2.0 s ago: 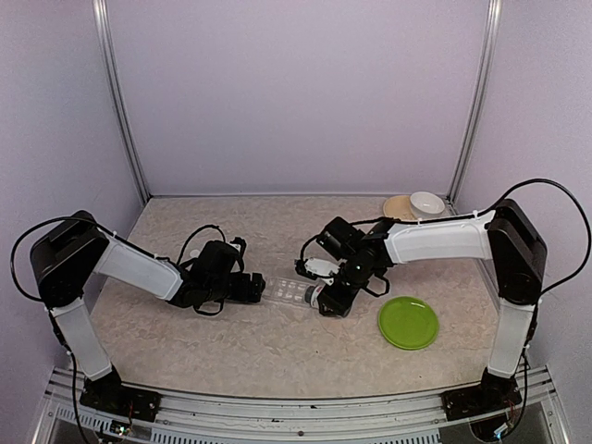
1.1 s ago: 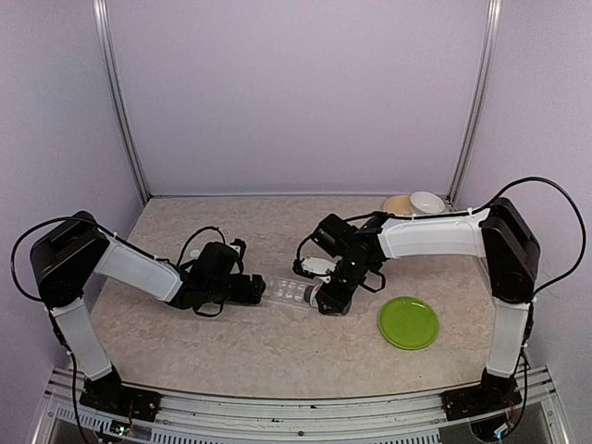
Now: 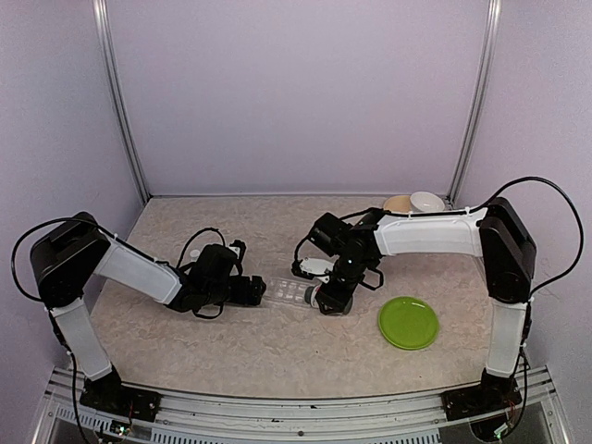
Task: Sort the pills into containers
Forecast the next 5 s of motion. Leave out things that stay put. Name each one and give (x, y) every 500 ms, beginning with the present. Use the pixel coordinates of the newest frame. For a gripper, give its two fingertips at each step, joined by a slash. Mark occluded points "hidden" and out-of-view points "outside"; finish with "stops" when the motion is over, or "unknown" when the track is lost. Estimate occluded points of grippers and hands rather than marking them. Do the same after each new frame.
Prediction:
robot's left gripper: (235, 283)/(265, 287) (236, 284)/(266, 288) (237, 286)/(267, 290) (241, 289)/(271, 294) (245, 292)/(275, 297) (246, 293)/(276, 298) (246, 293)/(276, 298) (246, 293)/(276, 299) stops
robot's right gripper: (323, 311)/(332, 297) (324, 312)/(332, 297) (326, 313)/(334, 298) (328, 314)/(335, 299) (332, 316)/(339, 300) (335, 315)/(342, 300) (336, 316)/(342, 300) (334, 315)/(341, 300) stops

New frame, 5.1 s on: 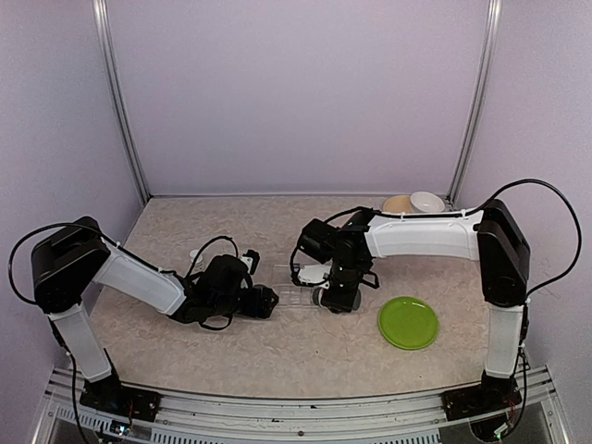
white pill bottle with grey neck: (337, 298) (337, 296) (337, 295) (335, 295) (333, 294) (333, 293) (332, 291) (332, 287) (336, 280) (346, 253) (358, 238)
robot's left gripper: (251, 294)/(278, 299) (252, 294)/(279, 299) (252, 294)/(279, 299) (252, 294)/(279, 299) (252, 294)/(279, 299) (252, 294)/(279, 299) (252, 294)/(279, 299) (252, 294)/(279, 299) (246, 289)/(277, 294) (231, 277)/(263, 281) (236, 281)/(261, 287)
robot's right gripper: (335, 310)/(340, 292) (336, 307)/(341, 289) (336, 307)/(341, 289) (332, 307)/(337, 288) (330, 306)/(336, 288) (330, 306)/(335, 288) (330, 304)/(336, 286) (328, 298)/(335, 280) (328, 288)/(338, 270) (338, 259)/(353, 242) (343, 245)/(358, 227)

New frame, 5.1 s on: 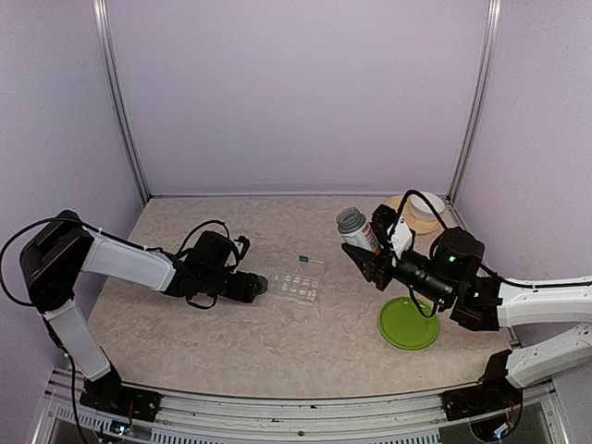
robot's left gripper: (237, 281)/(261, 288) (244, 282)/(265, 290) (250, 283)/(264, 288) (248, 280)/(269, 288) (253, 277)/(272, 285) (254, 278)/(272, 285) (252, 279)/(271, 287) (253, 281)/(269, 287) (252, 278)/(268, 283) (247, 276)/(272, 285) (248, 284)/(270, 292)

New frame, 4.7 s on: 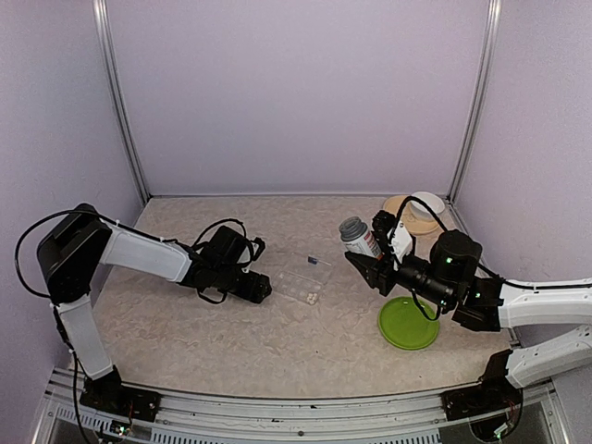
white pill bottle with grey neck: (362, 243) (361, 242) (359, 241) (359, 241) (360, 241) (358, 243) (353, 251) (346, 262) (340, 266) stops
grey bottle cap: (260, 289) (260, 289) hidden hidden hidden (261, 282) (270, 265) (285, 247) (301, 241) (313, 243) (318, 248)
robot's left gripper: (247, 282)/(271, 291) (248, 283)/(270, 292) (252, 281)/(273, 291) (252, 281)/(271, 291) (253, 283)/(270, 291) (254, 283)/(268, 290) (261, 261)/(277, 268) (280, 239)/(293, 246) (295, 233)/(306, 237) (309, 242)/(318, 246) (312, 240)/(321, 244)
robot's right gripper: (348, 252)/(363, 235) (348, 251)/(363, 234) (346, 251)/(360, 234) (345, 251)/(360, 233) (346, 250)/(361, 233) (345, 251)/(360, 234) (339, 261)/(352, 242) (332, 274)/(342, 253) (324, 281)/(333, 259) stops

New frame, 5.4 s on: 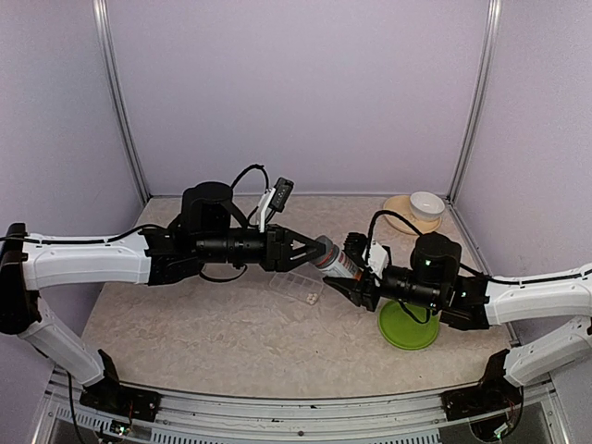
white pill bottle with grey neck: (339, 265) (339, 265) (341, 265) (342, 267) (340, 274) (334, 274) (336, 260) (331, 259) (324, 261) (314, 263) (317, 256)
grey bottle cap: (322, 250) (324, 250) (326, 251) (327, 253) (323, 260) (318, 261) (322, 246) (316, 244) (308, 246) (298, 249) (303, 241)
robot's left gripper: (315, 245)/(325, 249) (316, 246)/(327, 249) (319, 247)/(329, 247) (322, 249)/(330, 255) (320, 253)/(324, 267) (318, 269)/(318, 301) (304, 245)/(314, 264) (303, 242)/(317, 254) (304, 241)/(319, 253) (304, 240)/(319, 252) (302, 237)/(317, 248)
robot's right gripper: (324, 279)/(334, 257) (324, 276)/(335, 255) (327, 274)/(340, 253) (328, 281)/(340, 260) (325, 292)/(334, 270) (323, 293)/(331, 272) (324, 277)/(335, 257) (317, 275)/(328, 255) (309, 276)/(320, 257) (299, 280)/(310, 260) (298, 279)/(309, 259)

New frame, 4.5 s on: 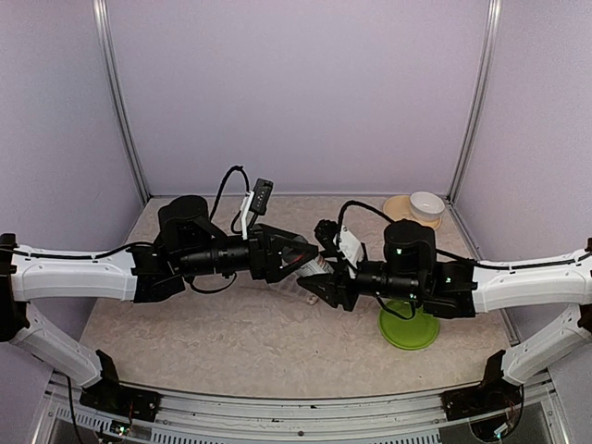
white pill bottle with grey neck: (314, 264) (317, 257) (320, 251) (312, 261) (310, 263) (317, 263) (325, 263) (324, 261) (324, 274) (325, 274) (324, 260)
grey bottle cap: (298, 250) (302, 242) (306, 235) (298, 245) (295, 248) (301, 247) (307, 249) (308, 248) (307, 258) (308, 257) (310, 244)
robot's left gripper: (304, 240)/(319, 252) (302, 237)/(317, 248) (297, 231)/(311, 240) (298, 234)/(313, 242) (300, 233)/(313, 242) (287, 240)/(306, 240) (296, 247)/(315, 243) (305, 250)/(314, 249) (306, 255)/(309, 266) (303, 252)/(303, 276) (293, 235)/(307, 240)
robot's right gripper: (299, 280)/(310, 260) (298, 279)/(309, 259) (306, 266)/(318, 247) (298, 277)/(310, 257) (293, 280)/(304, 260) (307, 275)/(318, 254) (313, 278)/(325, 257) (313, 278)/(324, 257) (313, 290)/(319, 271) (315, 290)/(320, 272) (311, 274)/(322, 257)

